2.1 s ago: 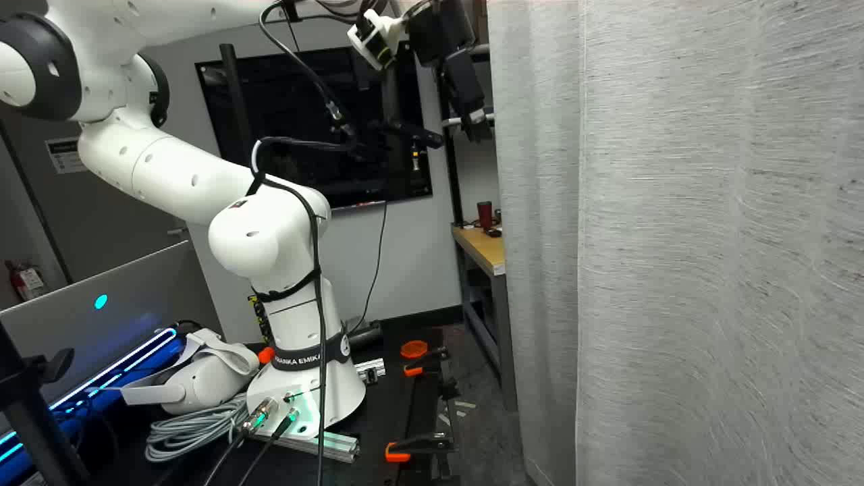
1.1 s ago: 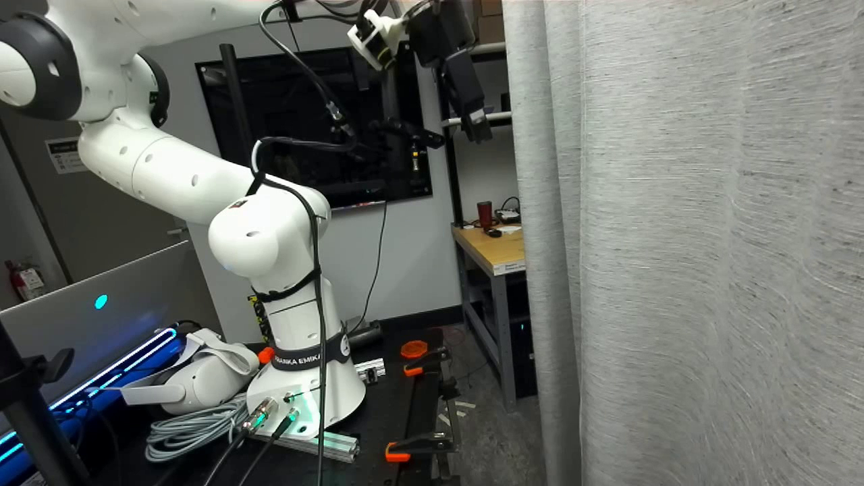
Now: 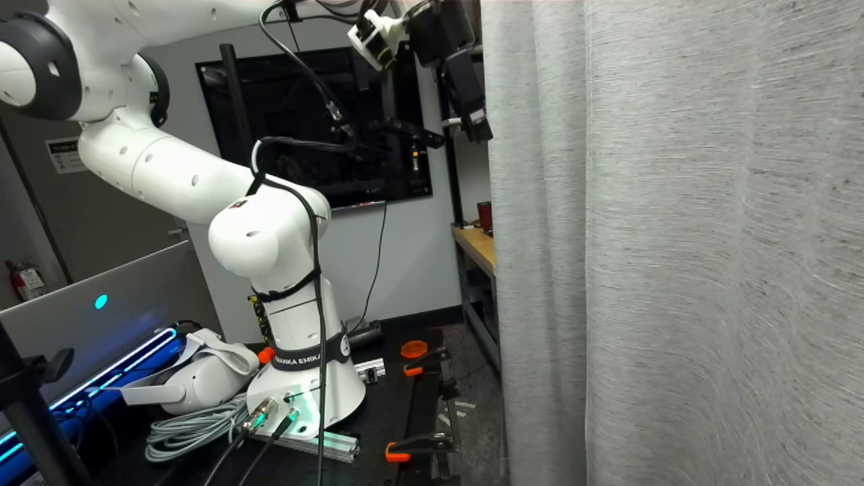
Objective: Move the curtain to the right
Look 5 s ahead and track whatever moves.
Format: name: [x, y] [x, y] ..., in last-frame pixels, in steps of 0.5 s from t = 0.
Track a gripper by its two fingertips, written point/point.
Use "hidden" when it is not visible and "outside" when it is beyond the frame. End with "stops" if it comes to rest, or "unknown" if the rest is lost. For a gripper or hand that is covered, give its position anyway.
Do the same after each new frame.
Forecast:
gripper: [485, 139]/[477, 139] [485, 139]/[477, 139] [485, 139]/[477, 139] [488, 142]/[478, 141] [502, 149]/[483, 143] [495, 154]/[473, 145] [496, 155]/[472, 146] [518, 155]/[484, 153] [515, 136]/[480, 135] [509, 128]/[474, 125] [512, 127]/[477, 126]

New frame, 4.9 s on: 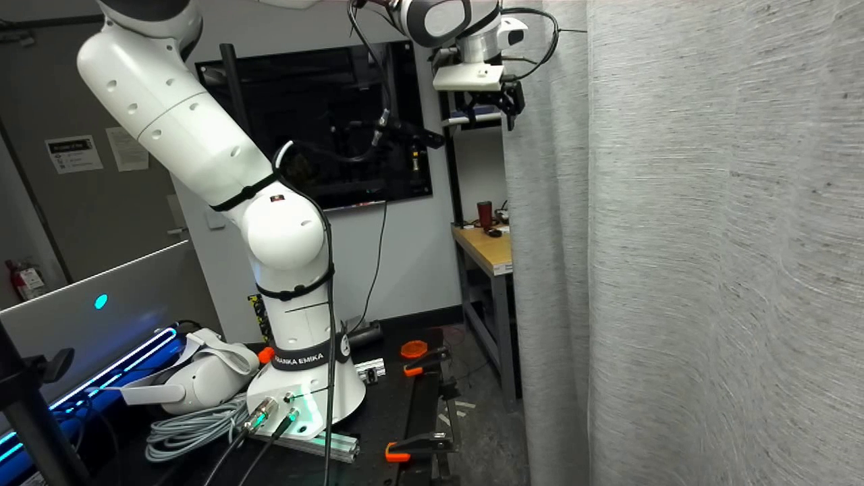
grey curtain: [687, 240] [686, 240] [685, 240] [686, 240] [690, 240] [692, 240] [698, 241] [704, 242] [729, 246] [759, 252] [790, 258]
gripper: [510, 128]/[475, 126] [528, 107]/[495, 113] [531, 104]/[498, 111] [533, 96]/[500, 102] [540, 84]/[508, 92] [546, 72]/[515, 84] [549, 70]/[529, 79] [559, 76]/[557, 77] [689, 20]/[688, 20] outside outside

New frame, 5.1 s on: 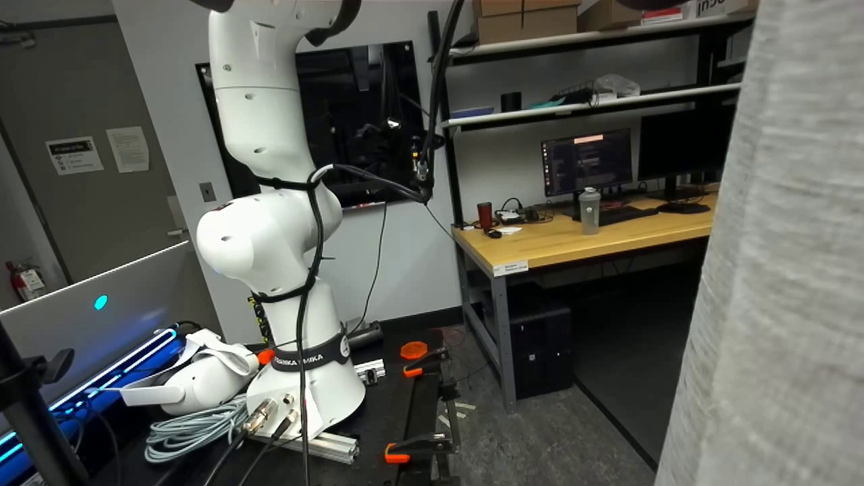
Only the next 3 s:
grey curtain: [794, 259] [568, 249] [514, 248] [717, 260] [833, 265] [816, 260] [798, 255]

